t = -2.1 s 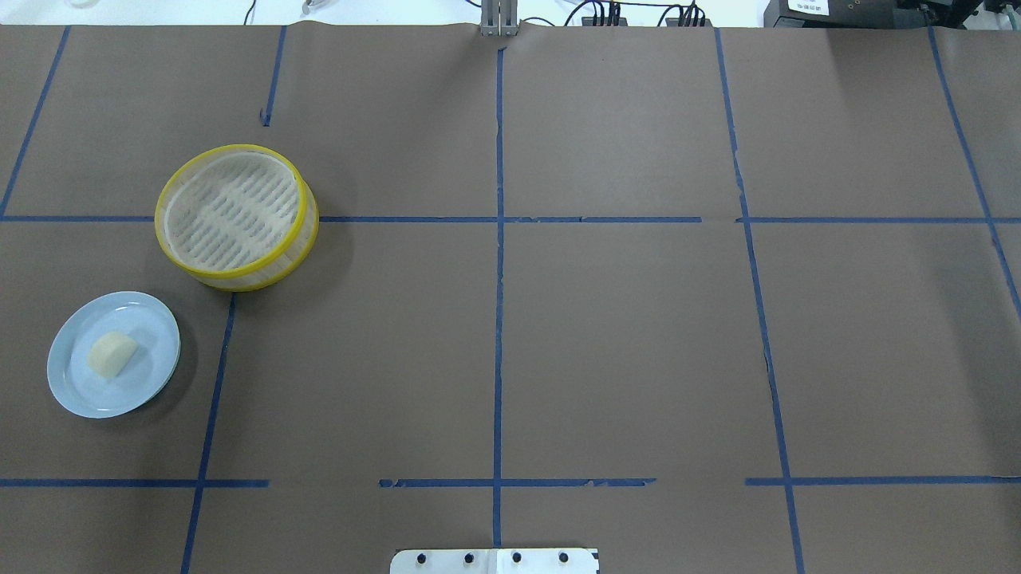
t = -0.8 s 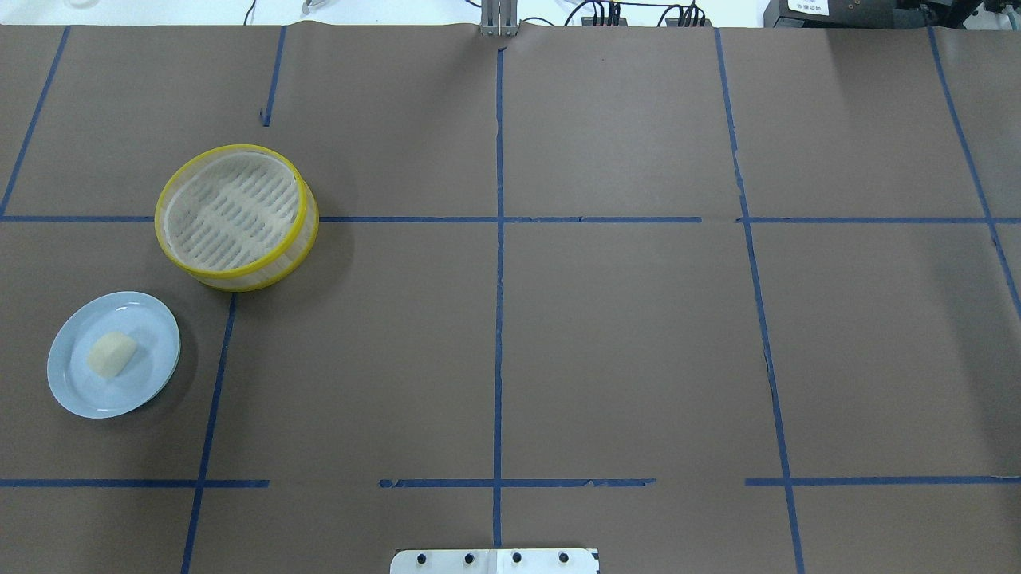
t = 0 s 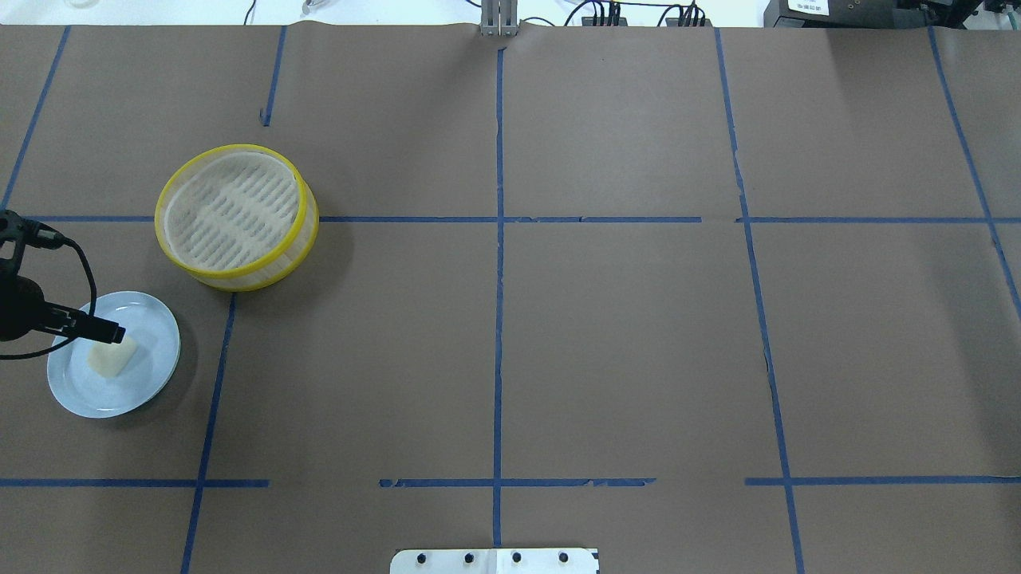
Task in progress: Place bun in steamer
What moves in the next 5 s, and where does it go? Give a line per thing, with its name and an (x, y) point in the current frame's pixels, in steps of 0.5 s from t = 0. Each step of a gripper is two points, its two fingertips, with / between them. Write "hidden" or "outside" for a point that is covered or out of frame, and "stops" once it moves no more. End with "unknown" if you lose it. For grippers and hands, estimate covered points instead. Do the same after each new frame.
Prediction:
white bun: (112, 354) (112, 354) (112, 354) (112, 354) (112, 346) (112, 337) (131, 274) (183, 208) (206, 215) (229, 223) (239, 225)
black robot gripper: (121, 336)/(77, 327) (138, 362)/(94, 351) (136, 360)/(91, 349) (136, 359)/(91, 348) (132, 349)/(93, 340) (129, 339)/(95, 331) (148, 272)/(115, 265) (199, 204)/(165, 196) (222, 213)/(189, 205) (246, 221)/(212, 214) (258, 223)/(221, 217)

